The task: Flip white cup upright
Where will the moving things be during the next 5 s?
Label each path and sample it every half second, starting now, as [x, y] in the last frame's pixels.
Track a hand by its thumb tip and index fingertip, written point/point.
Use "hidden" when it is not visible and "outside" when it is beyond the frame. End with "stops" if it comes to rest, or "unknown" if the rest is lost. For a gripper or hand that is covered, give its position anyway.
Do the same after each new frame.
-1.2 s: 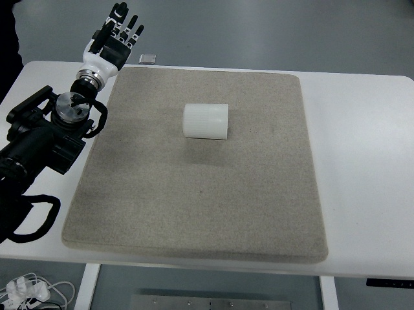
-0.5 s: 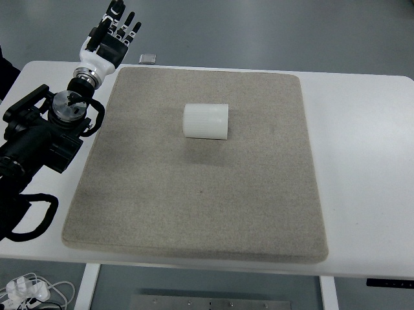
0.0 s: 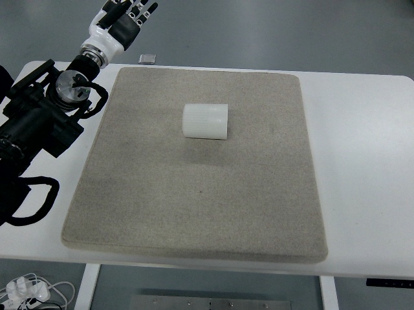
white cup: [206, 121] [206, 121] [206, 121] [205, 122] [205, 122] [205, 122] [207, 112] [209, 101] [213, 79] [201, 63] [193, 80]
black and white robot hand: [129, 2]/[133, 0] [211, 32]/[202, 0] [219, 91]/[237, 45] [217, 109]/[238, 66] [214, 126]/[238, 86] [212, 143]/[238, 107] [216, 132]/[239, 98] [220, 121]/[240, 89] [227, 88]/[238, 56] [210, 65]/[215, 28] [200, 82]/[203, 46]

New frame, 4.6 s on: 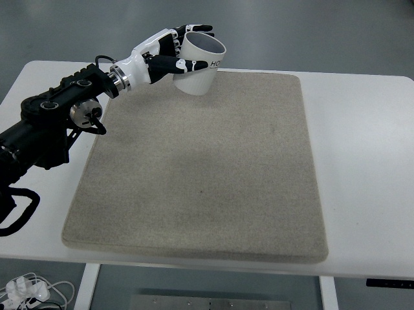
white cup: [199, 63] [192, 83] [189, 102] [190, 114] [193, 114] [195, 113] [193, 116] stops
black and white robot hand: [207, 65]/[212, 28] [199, 85]/[202, 49] [196, 104]/[197, 69] [199, 116]/[198, 82] [202, 116]/[199, 80] [203, 108]/[198, 68] [192, 80]/[184, 37] [169, 47]/[159, 4] [144, 37]/[139, 2] [123, 34]/[122, 9] [120, 34]/[122, 15]

